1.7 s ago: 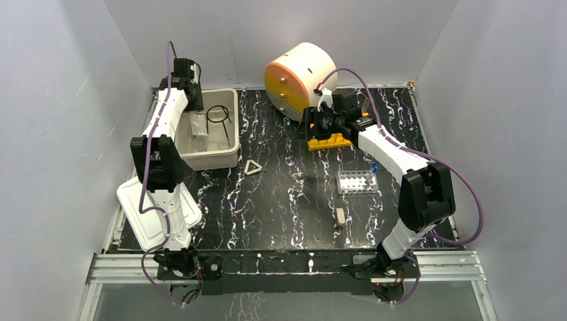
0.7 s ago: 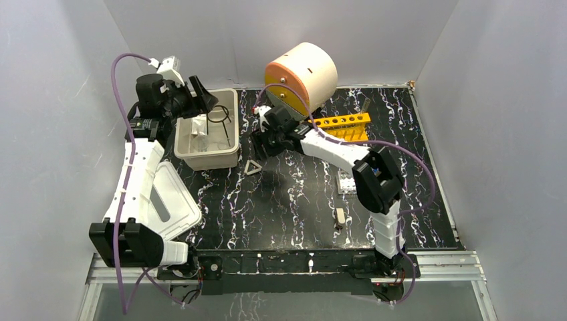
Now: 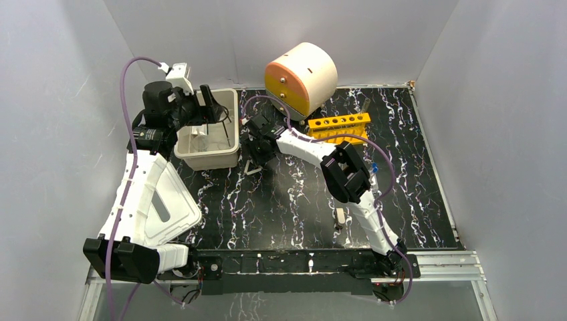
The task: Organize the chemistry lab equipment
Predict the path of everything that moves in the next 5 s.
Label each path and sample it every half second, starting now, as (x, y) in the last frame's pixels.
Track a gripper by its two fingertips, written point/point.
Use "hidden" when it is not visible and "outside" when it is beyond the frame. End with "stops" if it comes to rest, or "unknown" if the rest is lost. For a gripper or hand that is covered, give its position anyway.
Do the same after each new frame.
white clay triangle: (253, 168) (258, 167) (262, 166) (268, 161) (280, 123) (279, 111) (275, 116) (270, 121) hidden hidden hidden
robot's left gripper: (202, 108)/(223, 107) (199, 108)/(222, 107) (190, 109)/(219, 106) (200, 114)/(226, 110) (228, 117)/(248, 112) (250, 117)/(262, 119) (261, 118)/(267, 127) (271, 120)/(270, 128) (268, 122)/(268, 123) (221, 123)/(223, 123) (203, 147)/(205, 146)
robot's right gripper: (256, 166)/(263, 162) (264, 165)/(266, 164) (267, 166)/(270, 164) (277, 162)/(277, 162) (283, 123)/(283, 123) (285, 112)/(285, 112) (274, 117)/(274, 117) (274, 120)/(274, 120) (273, 117)/(274, 113) (289, 101)/(299, 101) (290, 104)/(300, 106)

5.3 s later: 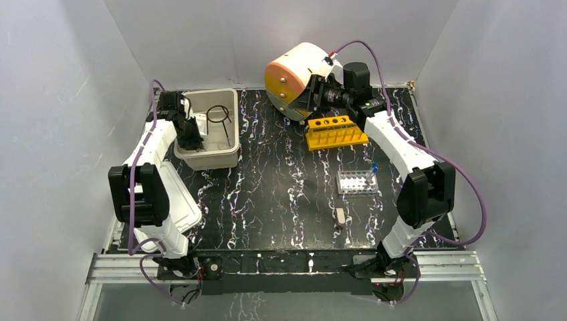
robot's left gripper: (201, 148)/(202, 148) (195, 147)/(200, 145) (190, 141)/(203, 137) (166, 154)/(188, 140) (177, 203)/(189, 191) (181, 206)/(192, 193) (183, 200)/(186, 196) (185, 193)/(191, 187) (186, 194)/(192, 189) (185, 194)/(188, 191) (181, 186)/(183, 183)
robot's right gripper: (290, 105)/(300, 106) (289, 105)/(300, 107) (290, 107)/(300, 107) (294, 119)/(305, 118) (289, 141)/(302, 138) (287, 142)/(300, 139) (283, 143)/(296, 140) (281, 143)/(294, 140) (280, 144)/(293, 142) (276, 148)/(289, 144) (250, 170)/(264, 164)

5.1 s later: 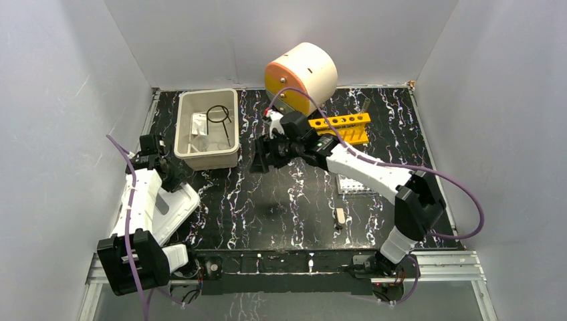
white bin lid: (159, 202) (165, 200) (168, 200) (167, 199) (165, 198) (159, 186) (179, 146) (213, 101) (217, 94) (210, 104) (206, 110)
robot's left gripper: (181, 186)/(183, 183) (187, 182)/(189, 179) (188, 181)/(190, 178) (189, 183)/(191, 180) (165, 171)/(179, 150) (128, 127)/(153, 103) (138, 113)/(165, 92) (171, 137)/(192, 118) (151, 139)/(168, 116) (147, 134)/(164, 111) (162, 141)/(179, 120)
robot's right gripper: (250, 169)/(265, 163) (219, 185)/(233, 188) (196, 186)/(210, 186) (198, 195)/(204, 195) (194, 192)/(195, 192) (189, 180)/(190, 180) (220, 116)/(221, 116) (249, 102)/(250, 104) (240, 103)/(241, 105) (229, 114)/(230, 116) (230, 122)/(233, 129)

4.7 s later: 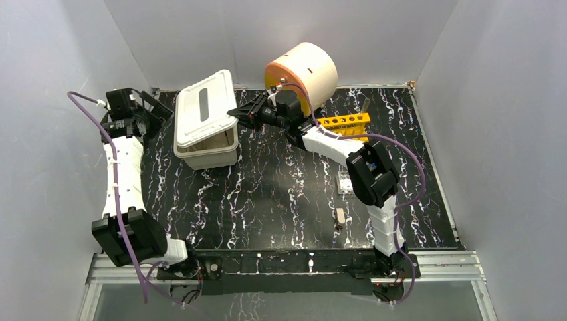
white bin lid: (206, 107) (207, 113) (208, 119) (210, 123) (210, 123) (208, 123) (205, 121) stops
robot's left gripper: (154, 137)/(170, 115) (164, 140)/(180, 120) (168, 149)/(185, 130) (170, 152)/(186, 133) (169, 153)/(186, 134) (167, 150)/(185, 132) (165, 146)/(183, 128) (165, 146)/(180, 131) (167, 142)/(177, 132) (167, 145)/(178, 134) (166, 135)/(178, 124)
robot's right gripper: (229, 114)/(230, 116) (229, 125)/(235, 134) (228, 125)/(239, 138) (234, 134)/(248, 144) (241, 139)/(251, 143) (239, 141)/(243, 143) (234, 138)/(236, 139) (234, 135)/(237, 136) (233, 133)/(238, 135) (234, 133)/(241, 136) (230, 126)/(242, 129)

